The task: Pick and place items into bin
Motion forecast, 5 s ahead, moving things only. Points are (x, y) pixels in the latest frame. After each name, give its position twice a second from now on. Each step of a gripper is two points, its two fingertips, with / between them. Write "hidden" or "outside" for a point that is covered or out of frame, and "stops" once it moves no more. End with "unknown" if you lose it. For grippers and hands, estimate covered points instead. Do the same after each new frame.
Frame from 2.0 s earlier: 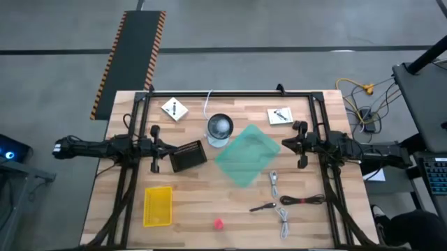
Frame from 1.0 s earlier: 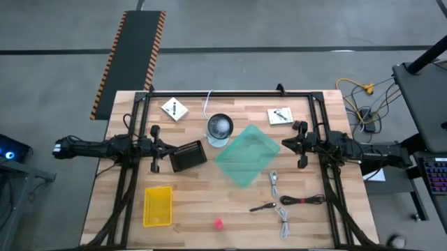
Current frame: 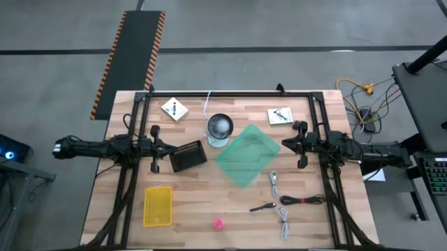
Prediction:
robot's left gripper: (177, 148)/(177, 148) (177, 148)/(177, 148) (177, 148)/(177, 148) (177, 148)/(177, 148) (177, 148)/(177, 148) (176, 146)/(176, 146) (171, 131)/(173, 139) (170, 129)/(171, 138) (177, 133)/(179, 142) stops
robot's right gripper: (281, 143)/(281, 142) (281, 143)/(281, 142) (281, 143)/(281, 142) (281, 143)/(281, 142) (281, 142)/(281, 142) (286, 134)/(286, 133) (282, 132)/(284, 125) (277, 130)/(279, 120) (271, 127)/(274, 119) (274, 150)/(278, 144) (271, 163)/(276, 159)

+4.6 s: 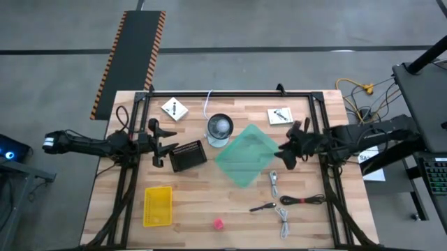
robot's right gripper: (274, 155)/(278, 150) (270, 164)/(276, 160) (268, 168)/(274, 164) (269, 179)/(276, 175) (269, 179)/(276, 176) (268, 180)/(275, 176) (268, 181)/(275, 177) (268, 182)/(275, 178) (269, 183)/(276, 179) (271, 182)/(274, 180) (272, 182)/(273, 181)

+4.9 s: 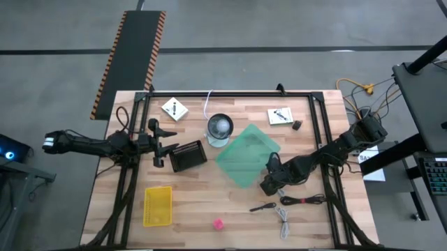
white coiled cable: (275, 185) (274, 185) (272, 185) (270, 183) (268, 178) (266, 172) (263, 163) (262, 157) (261, 151) (262, 145) (263, 142)
robot's right gripper: (272, 181)/(273, 181) (270, 183)/(270, 182) (265, 184)/(265, 184) (264, 182)/(264, 182) (264, 177)/(264, 176) (262, 167)/(262, 167) (259, 160)/(260, 160) (260, 158)/(260, 157) (258, 151)/(258, 150) (257, 146)/(258, 145) (260, 142)/(260, 141)

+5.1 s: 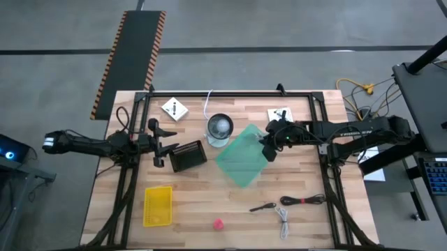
white coiled cable: (263, 142) (263, 141) (263, 141) (263, 141) (260, 143) (257, 144) (255, 145) stops
robot's right gripper: (260, 141)/(260, 141) (259, 141)/(259, 140) (260, 137)/(260, 136) (257, 137)/(257, 137) (255, 140)/(256, 140) (253, 142)/(253, 141) (252, 142)/(254, 140) (251, 145)/(253, 142) (251, 152)/(252, 149) (257, 180)/(257, 176) (262, 200)/(261, 192)

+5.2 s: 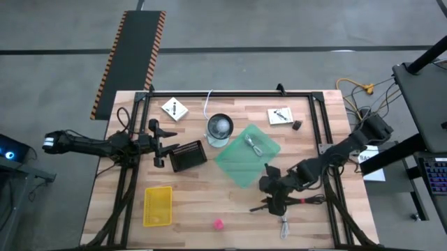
small black bundled cable: (263, 207) (263, 207) (263, 207) (263, 207) (263, 207) (263, 206) (263, 206) (260, 207) (254, 204) (251, 189) (248, 174)
robot's right gripper: (261, 201)/(261, 192) (263, 206)/(263, 196) (266, 211)/(265, 202) (267, 211)/(266, 203) (268, 208)/(268, 204) (269, 207)/(268, 204) (268, 207)/(268, 205) (264, 208)/(264, 206) (259, 205)/(259, 203) (256, 189)/(256, 187) (251, 175)/(252, 173)

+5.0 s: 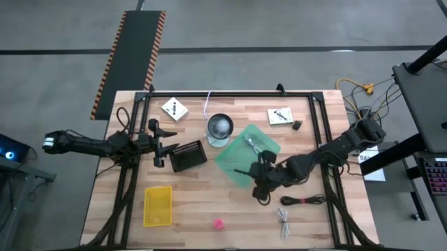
small black bundled cable: (248, 174) (246, 165) (245, 155) (254, 146) (257, 144) (259, 142) stops
robot's right gripper: (251, 175)/(252, 173) (250, 167)/(250, 165) (249, 158)/(250, 156) (258, 150)/(259, 148) (260, 147)/(261, 146) (263, 145)/(263, 145) stops

